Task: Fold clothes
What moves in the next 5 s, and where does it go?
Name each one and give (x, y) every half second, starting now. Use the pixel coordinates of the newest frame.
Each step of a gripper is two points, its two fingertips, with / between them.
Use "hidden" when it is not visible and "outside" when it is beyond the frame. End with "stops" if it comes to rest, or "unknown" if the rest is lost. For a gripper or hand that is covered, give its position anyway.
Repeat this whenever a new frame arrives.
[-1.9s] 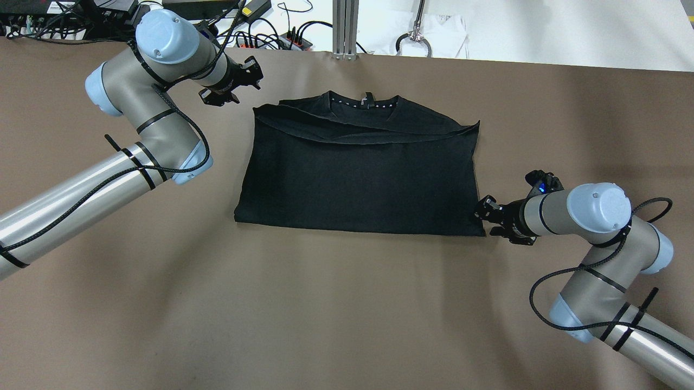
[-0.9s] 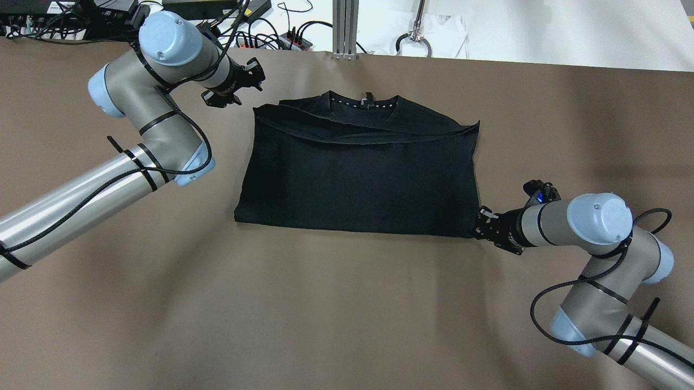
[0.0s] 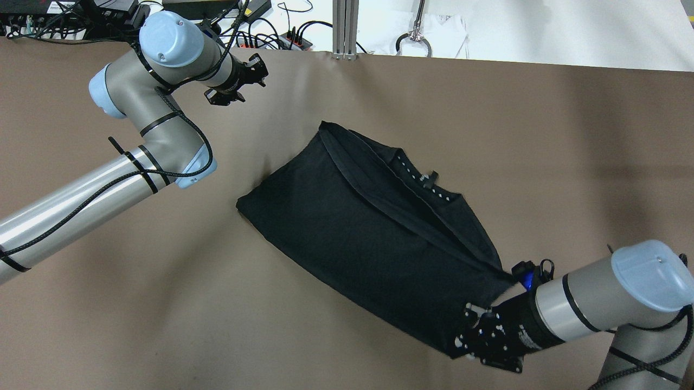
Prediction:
black T-shirt: (381, 235) (382, 267) (383, 296) (383, 296) (383, 296) (382, 295) (361, 276) (346, 245) (342, 232) (338, 223) (337, 221)
robot's left gripper: (244, 98)/(263, 84) (248, 99)/(268, 84) (253, 137)/(278, 119) (240, 218)/(265, 201) (241, 242)/(262, 228) (253, 235)/(256, 233) (240, 202)/(243, 200) (264, 129)/(267, 127) (289, 97)/(292, 96) (295, 90)/(299, 88) (262, 101)/(289, 87)
robot's right gripper: (451, 345)/(451, 346) outside (436, 358)/outside (442, 283)/(474, 312) (443, 271)/(474, 299) (443, 271)/(474, 300) (447, 265)/(477, 293) (451, 249)/(480, 277) (452, 243)/(482, 269) (446, 241)/(476, 266) (397, 256)/(435, 267)

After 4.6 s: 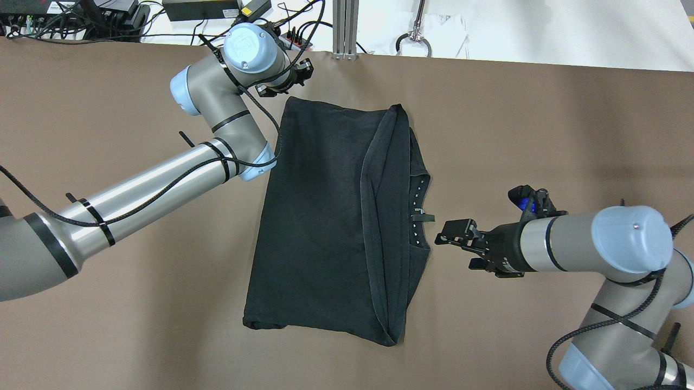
black T-shirt: (337, 221) (337, 221) (337, 221) (337, 221) (337, 221) (337, 221) (337, 221) (337, 221) (340, 227) (344, 237) (348, 246)
robot's left gripper: (291, 89)/(300, 84) (255, 104)/(285, 89) (251, 107)/(281, 91) (251, 111)/(280, 95) (251, 113)/(280, 97) (252, 115)/(281, 99) (252, 115)/(282, 98) (252, 115)/(282, 98) (253, 115)/(283, 98) stops
robot's right gripper: (439, 241)/(470, 264) (382, 268)/(420, 274) (364, 319)/(381, 314) (370, 323)/(382, 318) (369, 317)/(380, 311) (373, 311)/(383, 306) (370, 311)/(380, 306) (376, 305)/(377, 305) (400, 308)/(401, 308) (415, 350)/(415, 350) (409, 347)/(431, 342)

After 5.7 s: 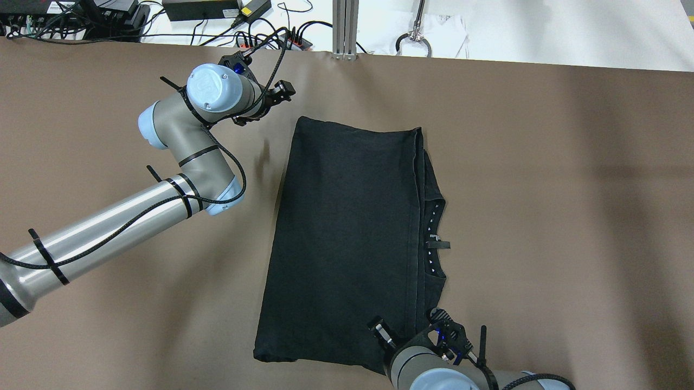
robot's left gripper: (260, 116)/(288, 98) (260, 114)/(288, 96) (260, 113)/(289, 95) (265, 117)/(294, 99) (267, 116)/(296, 99) (267, 115)/(296, 97) (261, 134)/(289, 112) (252, 222)/(283, 196) (262, 308)/(291, 285) (267, 341)/(286, 327) (265, 349)/(283, 336)
robot's right gripper: (379, 329)/(404, 360) (383, 330)/(399, 356) (392, 333)/(408, 358) (395, 333)/(411, 357) (399, 338)/(407, 350) (402, 341)/(402, 342) (406, 340)/(407, 341) (411, 340)/(411, 342) stops

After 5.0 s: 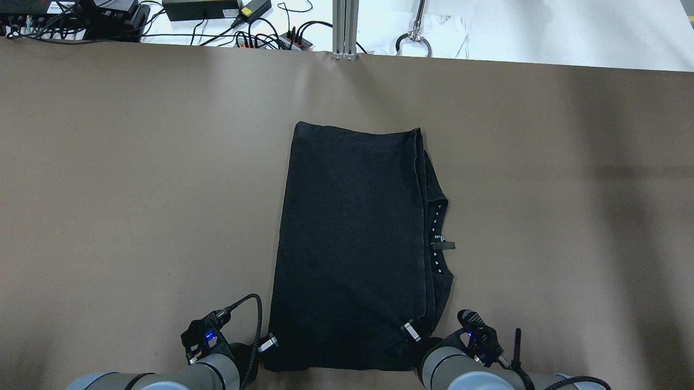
black T-shirt: (355, 250) (355, 250) (355, 249) (358, 231) (362, 213) (365, 196) (364, 189) (363, 183) stops
robot's left gripper: (265, 349)/(284, 336) (266, 353)/(282, 342) (272, 360)/(282, 352) (278, 350)/(279, 349) (276, 270)/(276, 270) (288, 171)/(289, 171) (296, 123)/(297, 121) (274, 114)/(293, 95) (235, 100)/(268, 88) (106, 76)/(146, 82) outside
robot's right gripper: (414, 340)/(415, 342) (414, 340)/(414, 341) (413, 340)/(414, 341) (411, 337)/(412, 338) (425, 276)/(425, 277) (427, 199)/(427, 201) (412, 142)/(414, 145) (415, 119)/(438, 142) (444, 116)/(474, 131) (540, 101)/(577, 95) (660, 108)/outside

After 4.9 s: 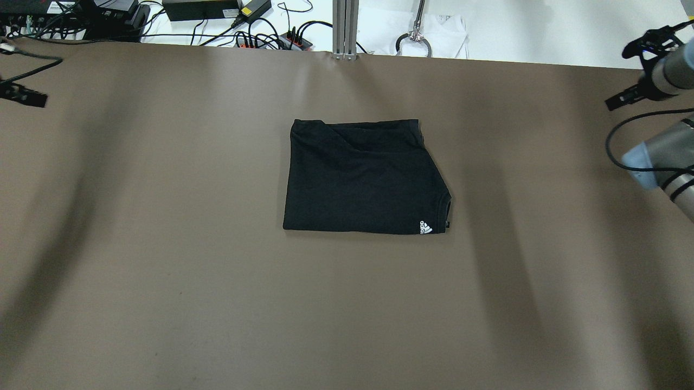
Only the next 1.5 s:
robot's left gripper: outside/(23, 101) outside outside outside
robot's right gripper: (627, 105)/(666, 87) outside outside outside

